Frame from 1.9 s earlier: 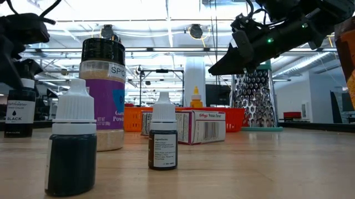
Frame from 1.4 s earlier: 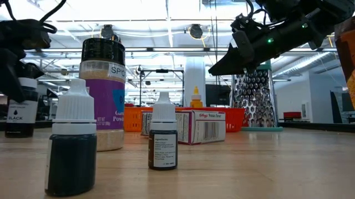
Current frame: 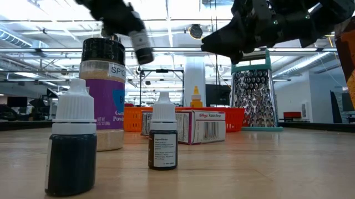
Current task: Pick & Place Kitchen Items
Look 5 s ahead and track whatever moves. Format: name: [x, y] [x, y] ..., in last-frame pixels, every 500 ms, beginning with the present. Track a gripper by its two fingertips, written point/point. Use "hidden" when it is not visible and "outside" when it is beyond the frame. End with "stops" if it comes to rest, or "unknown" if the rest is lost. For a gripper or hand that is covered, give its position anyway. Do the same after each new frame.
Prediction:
black food coloring bottle: [139, 37] [187, 34] [211, 30] [209, 34] [206, 37] [216, 51] [216, 68] [218, 83] [222, 96] [225, 107] [225, 107]
robot's left gripper: [147, 35]/[146, 29] [191, 31]/[191, 24] [214, 24]/[215, 18] [208, 30]/[209, 24] [181, 38]/[183, 34] [165, 56]/[167, 53] [170, 58]/[173, 54] [169, 56]/[171, 51] [169, 55]/[171, 50] [169, 55]/[171, 50] [163, 59]/[165, 54]
robot's right gripper: [203, 41]/[202, 46] [201, 33]/[200, 40] [200, 38]/[199, 45] [199, 40]/[199, 44] [198, 46]/[198, 49] [209, 62]/[211, 65] [208, 82]/[211, 84] [211, 99]/[214, 99] [210, 102]/[217, 103] [206, 85]/[214, 88] [209, 56]/[215, 59]

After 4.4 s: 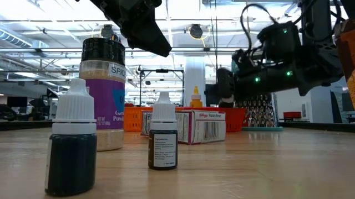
small orange dropper bottle: hidden hidden hidden hidden hidden hidden hidden hidden hidden [154, 29] [162, 23]
robot's left gripper: [169, 55]/[171, 50] [168, 56]/[170, 51] [133, 75]/[131, 73] [101, 79]/[98, 79] [74, 100]/[72, 97] [66, 123]/[65, 120] [71, 121]/[71, 120] [92, 101]/[92, 100] [140, 51]/[141, 49] [156, 33]/[156, 30] [161, 23]/[161, 20]
robot's right gripper: [207, 92]/[215, 94] [208, 59]/[214, 63] [213, 47]/[218, 51] [214, 46]/[218, 50] [214, 47]/[218, 51] [214, 46]/[218, 51] [214, 47]/[218, 51] [215, 48]/[218, 52] [213, 45]/[215, 51] [197, 33]/[199, 40] [179, 32]/[181, 39]

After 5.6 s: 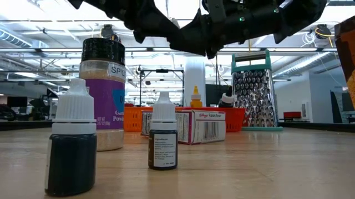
small orange dropper bottle: [176, 30] [177, 32] [179, 43] [192, 64] hidden hidden hidden hidden hidden hidden hidden
robot's left gripper: [178, 33]/[178, 31] [178, 34]/[178, 32] [168, 39]/[169, 35] [148, 51]/[149, 48] [153, 46]/[156, 42] stops
robot's right gripper: [169, 41]/[172, 46] [171, 44]/[172, 46] [174, 54]/[175, 55] [190, 71]/[191, 72] [210, 75]/[211, 76] [209, 82]/[211, 83] [207, 78]/[211, 80] [204, 48]/[204, 53] [213, 27]/[209, 36] outside outside

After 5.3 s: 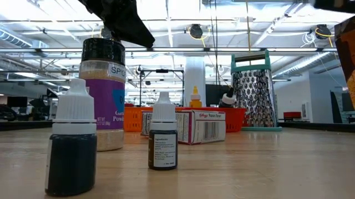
large orange and brown package: [348, 62] [348, 62] [349, 50] [351, 48] [353, 50] hidden hidden hidden hidden hidden hidden
robot's left gripper: [153, 46]/[155, 42] [153, 46]/[155, 42] [153, 47]/[154, 43] [152, 47]/[154, 43] [152, 47]/[154, 43] [152, 48]/[153, 44] [151, 49]/[152, 45] [150, 49]/[151, 46] [150, 50]/[151, 47] [148, 56]/[149, 54] [148, 56]/[148, 54]

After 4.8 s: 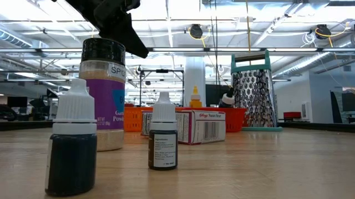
small brown snack packet: hidden hidden hidden hidden hidden hidden hidden [183, 60] [175, 68] [166, 85] [167, 101]
robot's left gripper: [148, 56]/[148, 54] [148, 56]/[149, 54] [148, 57]/[148, 54] [148, 57]/[148, 54] [148, 57]/[148, 54] [148, 56]/[148, 54] [148, 56]/[149, 54] [152, 51]/[154, 48] stops
robot's right gripper: outside outside outside outside outside outside [251, 4]/[251, 4] [202, 18]/[202, 18] [182, 46]/[182, 46] [175, 69]/[175, 69] [174, 83]/[174, 83]

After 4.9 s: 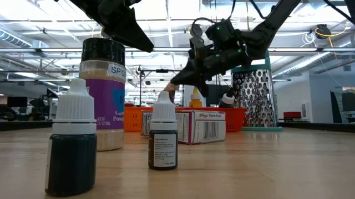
robot's right gripper: [174, 81]/[174, 81] [174, 82]/[176, 86] [170, 58]/[171, 66] [216, 6]/[211, 20] outside/[281, 13] outside outside outside outside outside outside

